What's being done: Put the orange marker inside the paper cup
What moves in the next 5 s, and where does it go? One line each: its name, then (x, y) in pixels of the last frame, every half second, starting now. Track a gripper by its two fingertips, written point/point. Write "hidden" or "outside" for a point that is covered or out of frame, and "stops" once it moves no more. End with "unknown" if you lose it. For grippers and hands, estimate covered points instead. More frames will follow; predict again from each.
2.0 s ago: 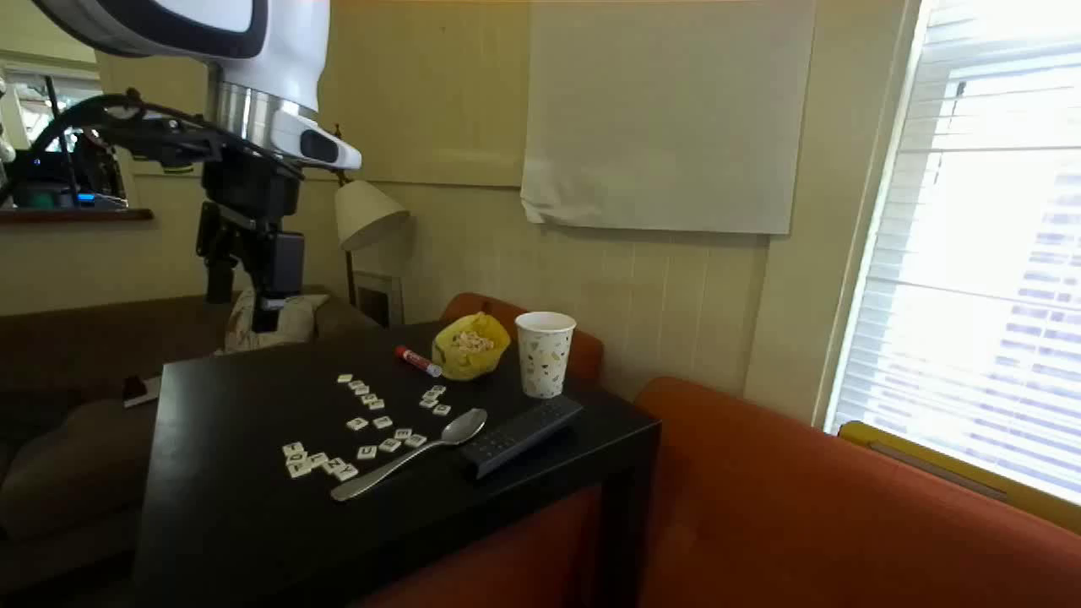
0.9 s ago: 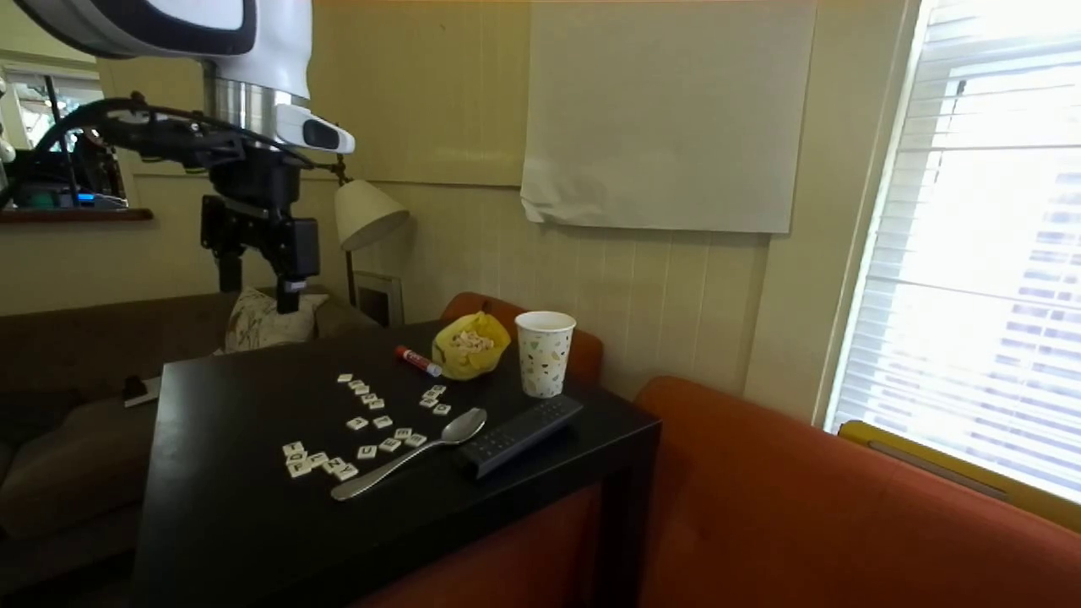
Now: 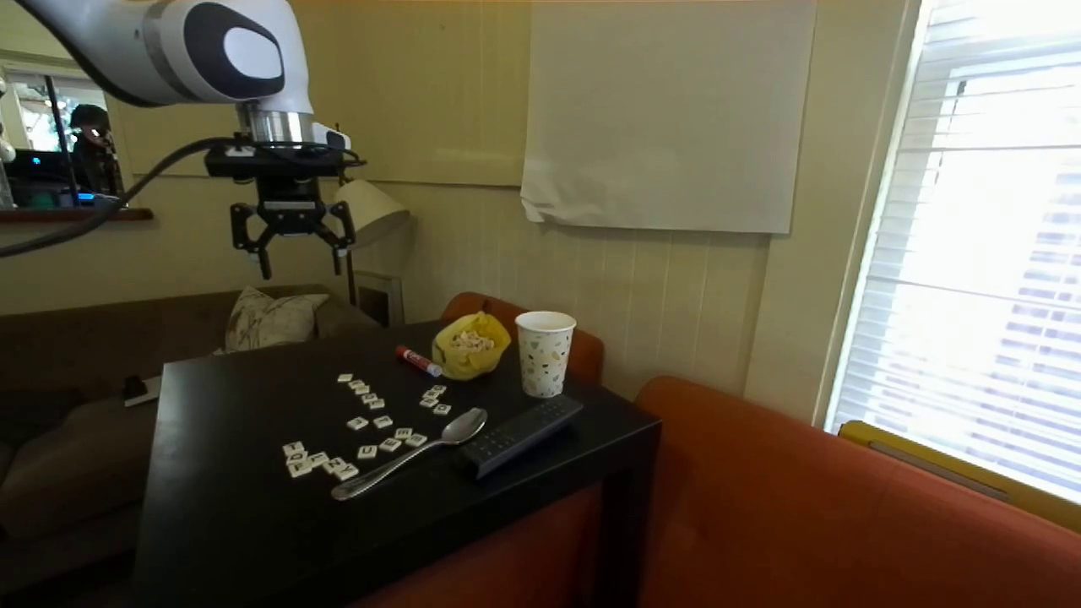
orange marker: (417, 360) (417, 360) (417, 360) (417, 360) (417, 360) (419, 359) (421, 357) (430, 342) (453, 299) (477, 256) (502, 244)
gripper: (337, 274)/(272, 278) (350, 273)/(288, 277) (381, 268)/(328, 284) (414, 289)/(369, 311) (429, 315)/(385, 336) (424, 337)/(381, 356) (415, 351)/(394, 359) (418, 337)/(408, 341) (418, 273)/(407, 274) (468, 232)/(458, 233) (518, 229)/(509, 231)

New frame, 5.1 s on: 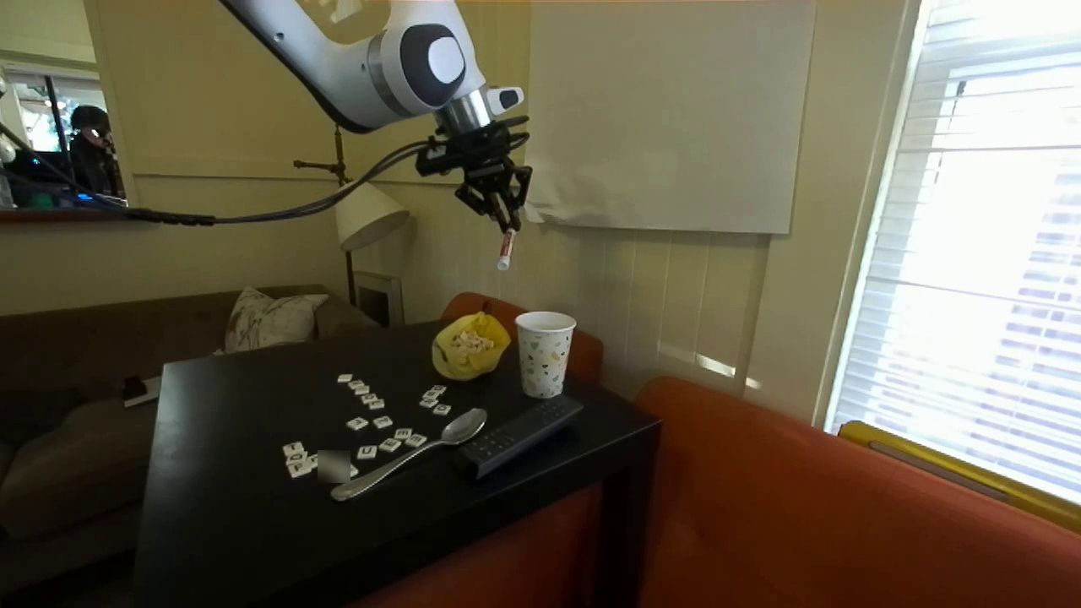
orange marker: (508, 245) (548, 254) (554, 260) (557, 265) (558, 270) (552, 275) (545, 274) (540, 280) (537, 287) (536, 297) (535, 307)
gripper: (517, 229)/(508, 231) (563, 236)/(553, 236) (579, 243)/(569, 240) (575, 243)/(565, 240) (581, 249)/(570, 246) (574, 252)/(564, 247) (568, 254)/(558, 247) (566, 261)/(555, 255) (556, 260)/(546, 255) (567, 255)/(556, 250) (563, 279)/(552, 275)

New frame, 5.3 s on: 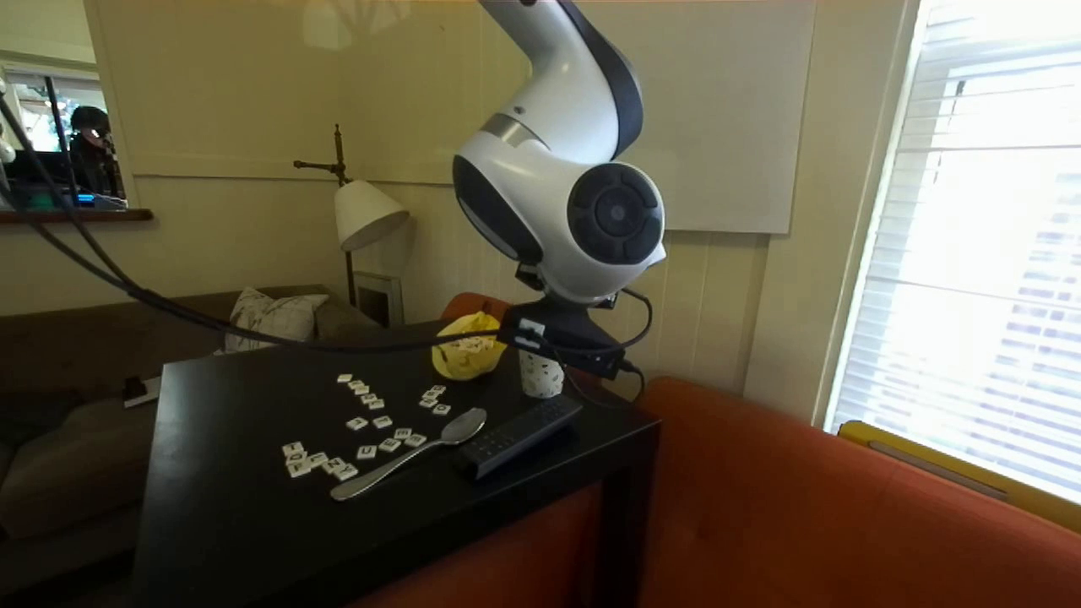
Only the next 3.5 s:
orange marker: (534, 314) (535, 329) (536, 339) (537, 343) stops
gripper: (562, 302)/(550, 298) (555, 316)/(544, 312) (552, 319)/(538, 314) (558, 284)/(513, 269) (553, 288)/(496, 268) (567, 281)/(509, 258) (589, 243)/(523, 225) (500, 261)/(432, 246)

